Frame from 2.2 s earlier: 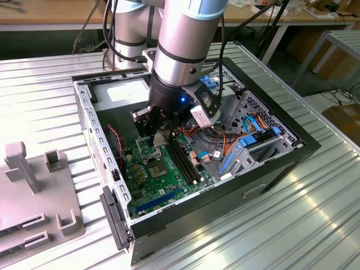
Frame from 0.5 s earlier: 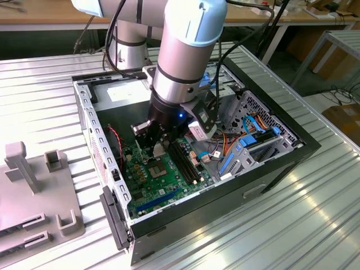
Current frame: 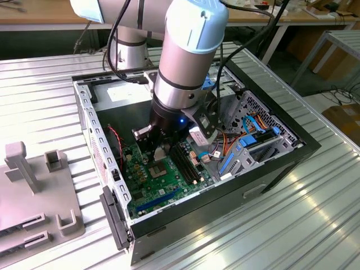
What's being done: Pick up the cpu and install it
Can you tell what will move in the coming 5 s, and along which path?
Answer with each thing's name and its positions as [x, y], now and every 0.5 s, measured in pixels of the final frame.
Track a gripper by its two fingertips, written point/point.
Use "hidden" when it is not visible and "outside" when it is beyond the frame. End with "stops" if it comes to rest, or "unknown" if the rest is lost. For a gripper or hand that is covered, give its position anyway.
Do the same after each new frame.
square silver CPU: [160, 154] [159, 157] [159, 160] [159, 164] [159, 166] stops
gripper: [166, 152]/[151, 157] [165, 155]/[151, 159] [164, 158]/[150, 163] [164, 162]/[150, 166] [164, 164]/[150, 168] stops

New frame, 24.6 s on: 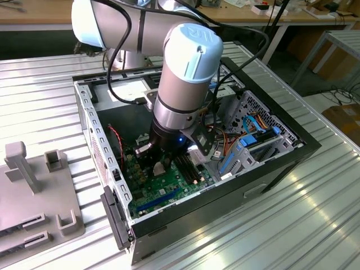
gripper: [166, 165]/[150, 171] [166, 163]/[150, 169] [161, 165]/[156, 167] [159, 165]/[158, 166] [159, 165]/[158, 166] [159, 165]/[158, 165] [159, 165]/[158, 165] [159, 164]/[159, 164] [161, 163]/[161, 163] [168, 161]/[168, 161] [171, 160]/[171, 160]

